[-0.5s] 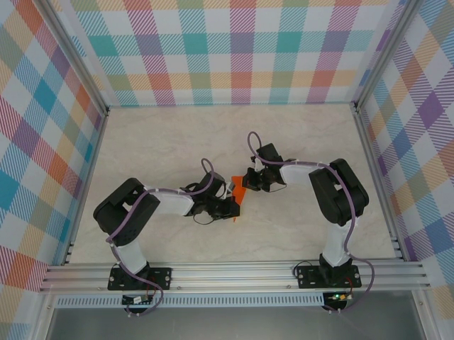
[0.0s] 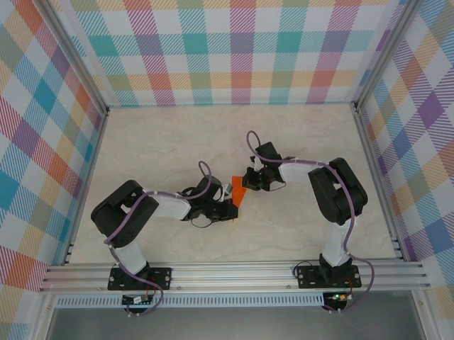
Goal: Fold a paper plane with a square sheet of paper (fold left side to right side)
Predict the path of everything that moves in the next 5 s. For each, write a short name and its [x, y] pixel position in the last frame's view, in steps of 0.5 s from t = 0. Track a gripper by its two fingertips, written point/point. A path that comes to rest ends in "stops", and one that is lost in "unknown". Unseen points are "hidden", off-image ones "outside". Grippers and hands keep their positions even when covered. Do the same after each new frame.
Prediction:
orange paper plane: [238, 193] [238, 193] [238, 193] [239, 193] [239, 192] [240, 191] [238, 189] [235, 187] [240, 191] [249, 199] [250, 200]
robot's left gripper: [239, 216]/[239, 216] [235, 223]/[235, 223] [242, 202]/[242, 202] [240, 209]/[240, 209] [234, 216]/[234, 216] [227, 227]/[227, 227] [207, 194]/[212, 194] [200, 192]/[206, 192] [193, 190]/[201, 189] [189, 187]/[204, 186] [187, 186]/[205, 186]
robot's right gripper: [244, 186]/[244, 186] [244, 186]/[244, 186] [244, 186]/[244, 186] [244, 186]/[244, 186] [244, 187]/[244, 187] [243, 183]/[247, 184] [236, 180]/[254, 182] [242, 192]/[242, 192] [244, 196]/[245, 196] [252, 193]/[265, 193] [244, 208]/[259, 208]

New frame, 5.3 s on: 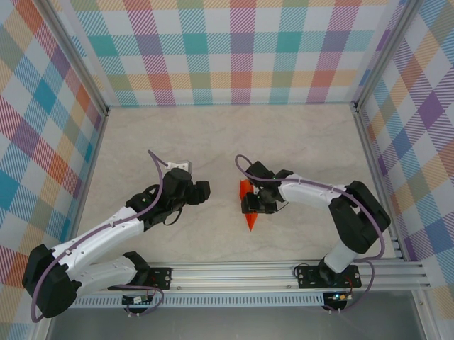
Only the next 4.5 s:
orange paper plane: [250, 200] [251, 188] [252, 175] [253, 163] stops
robot's left gripper: [187, 186]/[206, 186] [185, 186]/[206, 186] [182, 188]/[206, 189] [182, 189]/[207, 190] [183, 190]/[208, 191] [184, 187]/[208, 185] [148, 170]/[172, 160] [139, 174]/[164, 169] [143, 173]/[167, 171] [144, 170]/[167, 168]
robot's right gripper: [246, 211]/[257, 211] [249, 205]/[249, 205] [253, 167]/[253, 167] [251, 170]/[255, 169] [250, 170]/[256, 170] [251, 161]/[265, 160] [291, 166]/[318, 168] [312, 180]/[336, 187] [299, 168]/[323, 169] [301, 165]/[324, 165]

